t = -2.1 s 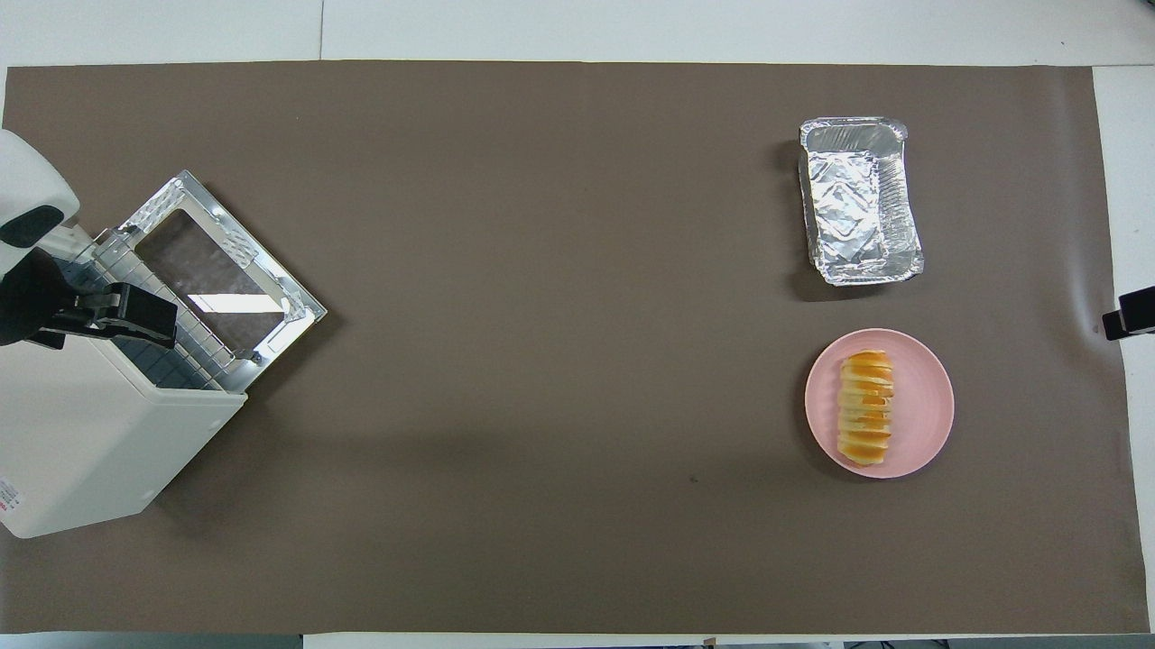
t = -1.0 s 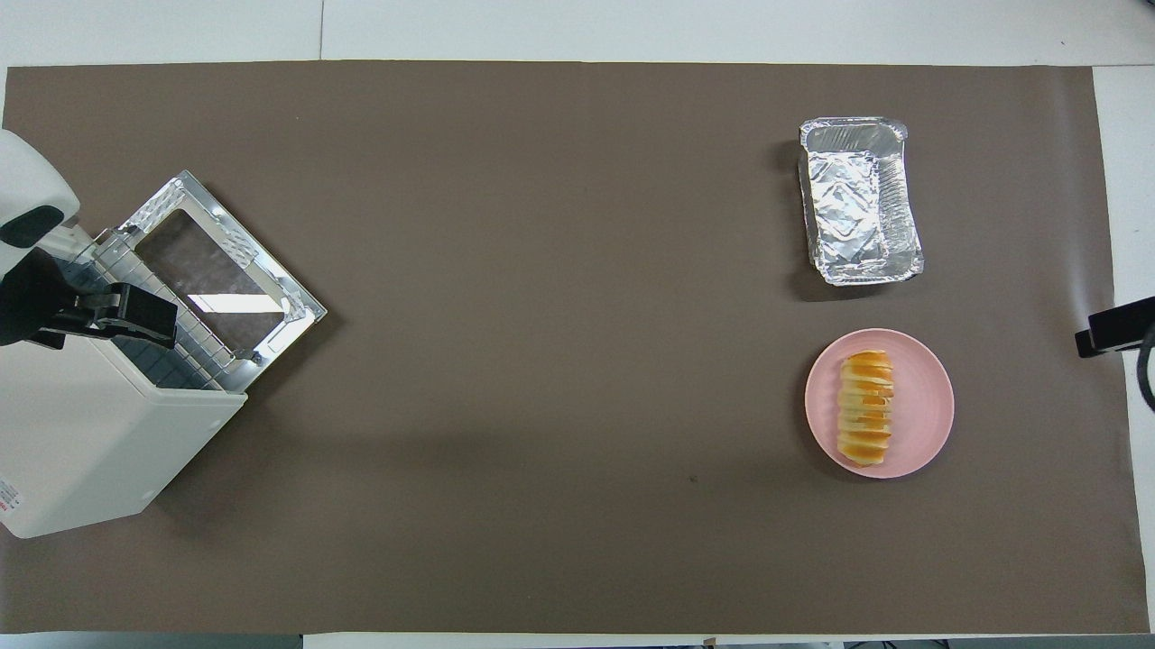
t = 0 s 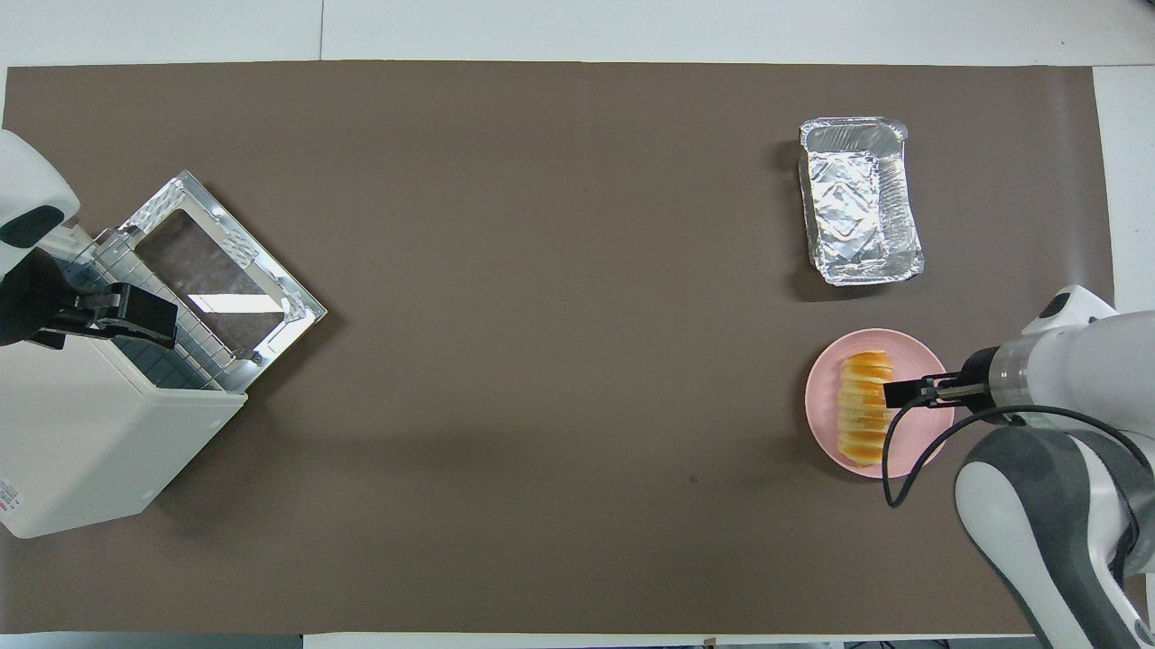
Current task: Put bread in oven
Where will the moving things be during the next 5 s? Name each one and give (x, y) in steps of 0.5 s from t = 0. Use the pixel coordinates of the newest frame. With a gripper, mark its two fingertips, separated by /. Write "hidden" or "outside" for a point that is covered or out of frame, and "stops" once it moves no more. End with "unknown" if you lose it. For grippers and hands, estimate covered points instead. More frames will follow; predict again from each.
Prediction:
sliced bread loaf: (864, 407) (864, 407) (864, 407) (858, 407) (855, 407) (868, 394) (894, 325) (893, 258) (876, 210) (861, 199) (856, 201)
robot's right gripper: (960, 386)/(888, 393) (901, 376)/(836, 384) (891, 373)/(828, 380) (869, 375)/(835, 379) (854, 376)/(845, 377) (863, 370)/(856, 370) (893, 300)/(886, 301) (903, 209)/(896, 210) (884, 174)/(878, 175) (864, 160)/(857, 161) (863, 169)/(851, 171)

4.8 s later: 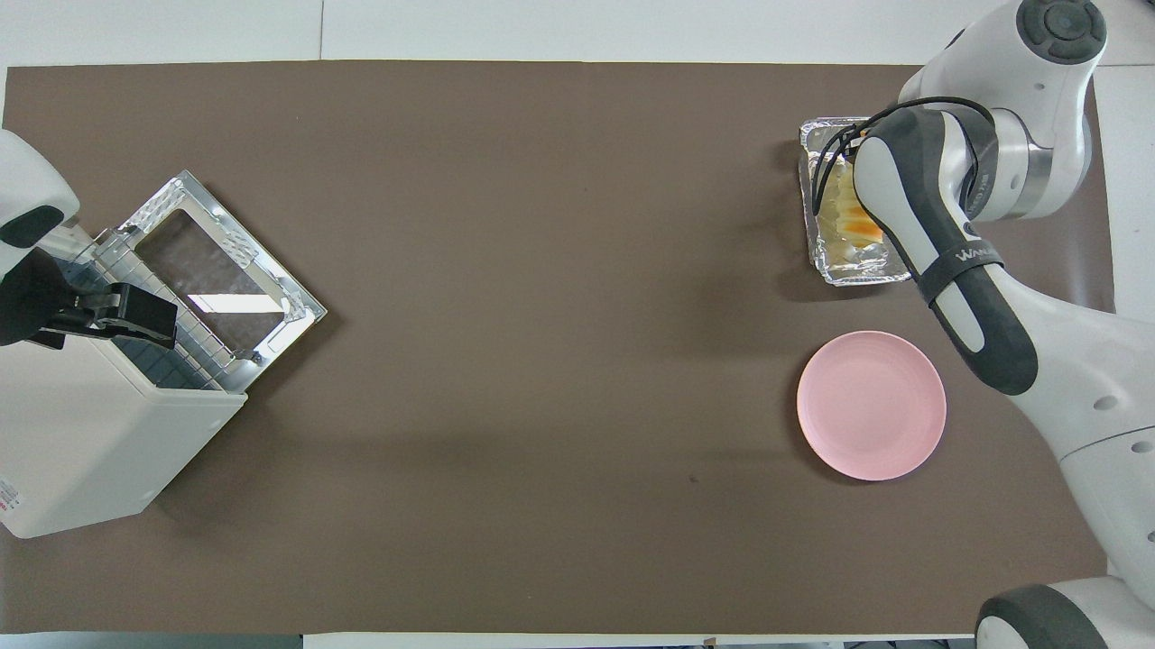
sliced bread loaf: (859, 198) (852, 204) (852, 204) (856, 201) (866, 198) (852, 205) (848, 211) (748, 220) (623, 256) (547, 305) (536, 324)
aluminium foil tray: (859, 200) (859, 200) (859, 200) (859, 200) (859, 200) (859, 203) (855, 209) (748, 219) (615, 253) (538, 305) (530, 324)
robot's right gripper: (860, 167)/(854, 168) (886, 170)/(848, 174) (926, 158)/(860, 165) (931, 169)/(870, 178) (904, 180)/(884, 184) (893, 183)/(892, 184) (897, 185)/(896, 185) (822, 190)/(821, 190) (643, 247)/(642, 247) (598, 291)/(597, 291) (581, 308)/(581, 308)

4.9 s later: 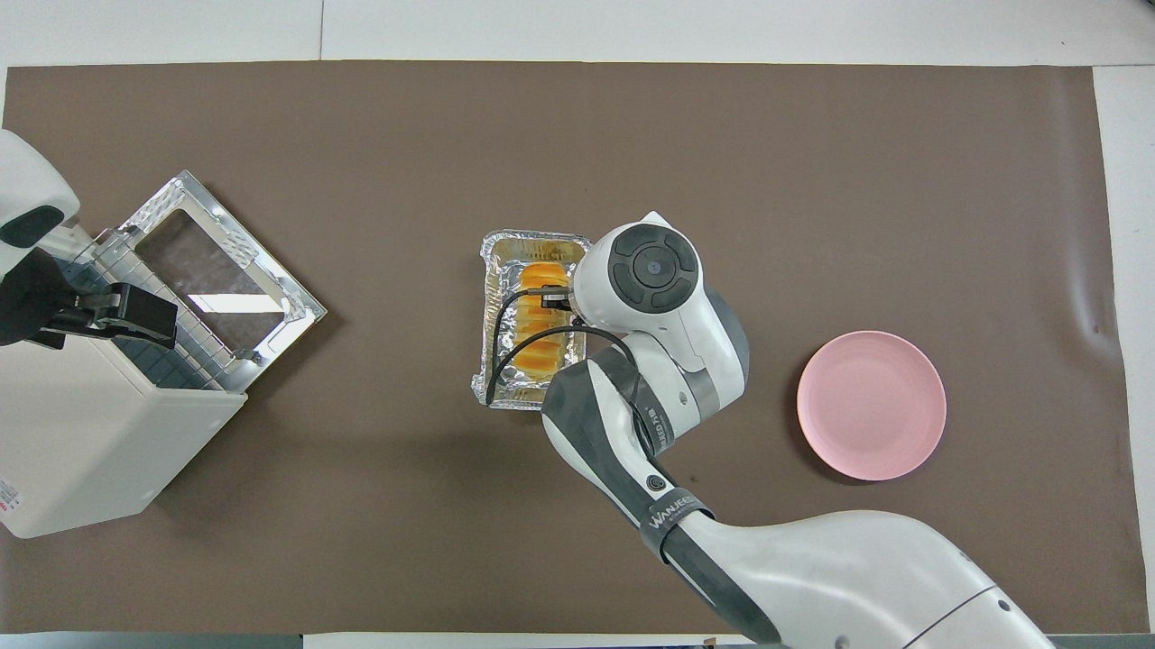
sliced bread loaf: (540, 319) (529, 334) (529, 334) (529, 334) (529, 334) (529, 334) (529, 334) (521, 334) (452, 283) (304, 251) (169, 267)
aluminium foil tray: (532, 319) (525, 335) (525, 335) (525, 335) (525, 335) (525, 335) (525, 335) (517, 336) (445, 290) (294, 259) (159, 272)
robot's left gripper: (164, 335)/(59, 336) (164, 335)/(59, 337) (215, 333)/(112, 326) (454, 319)/(363, 309) (620, 348)/(548, 346) (615, 350)/(563, 351) (587, 342)/(558, 344) (565, 340)/(564, 340) (503, 278)/(501, 278) (324, 197)/(323, 198) (190, 233)/(189, 233)
robot's right gripper: (586, 302)/(585, 302) (577, 317)/(563, 316) (638, 298)/(575, 285) (814, 236)/(741, 223) (926, 245)/(849, 240) (1023, 266)/(940, 265) (1152, 303)/(1058, 315) stops

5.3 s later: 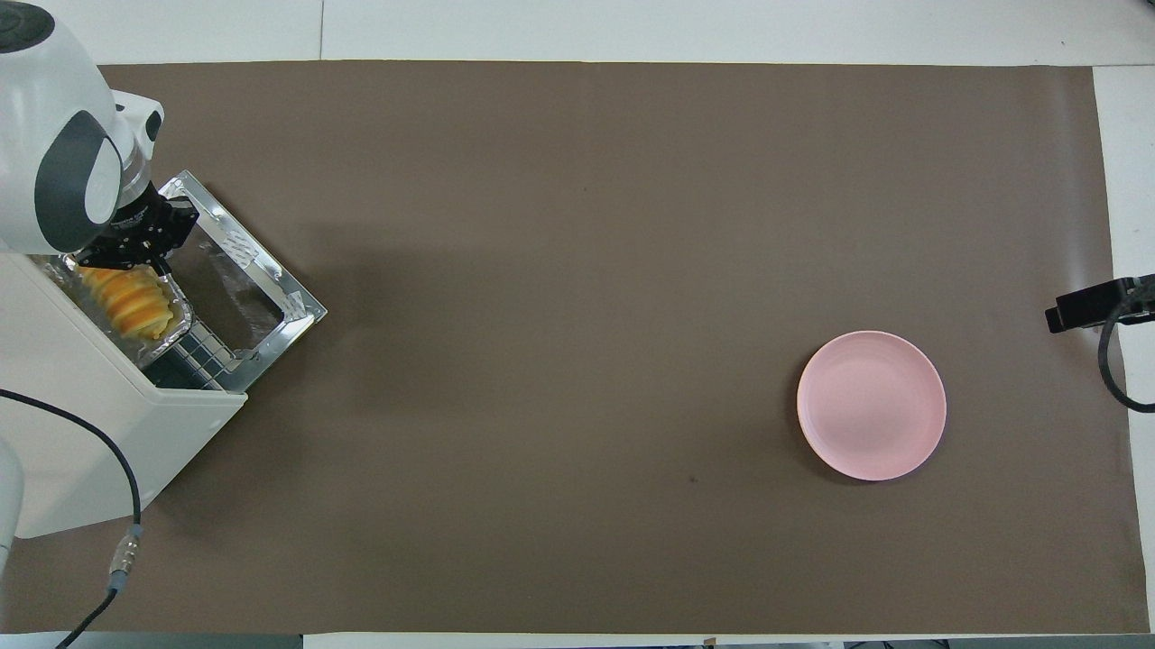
sliced bread loaf: (123, 294) (140, 315) (158, 317) (140, 316) (124, 314) stops
aluminium foil tray: (112, 296) (131, 312) (151, 314) (134, 312) (118, 309) stops
robot's left gripper: (159, 265)/(158, 266) (186, 285)/(184, 285) (185, 287)/(184, 288) (158, 291)/(157, 292) (176, 256)/(132, 277) (164, 194)/(75, 208) (135, 242)/(37, 247) (120, 307)/(16, 302) (108, 308)/(4, 306) (124, 315)/(20, 313) (144, 317)/(42, 318)

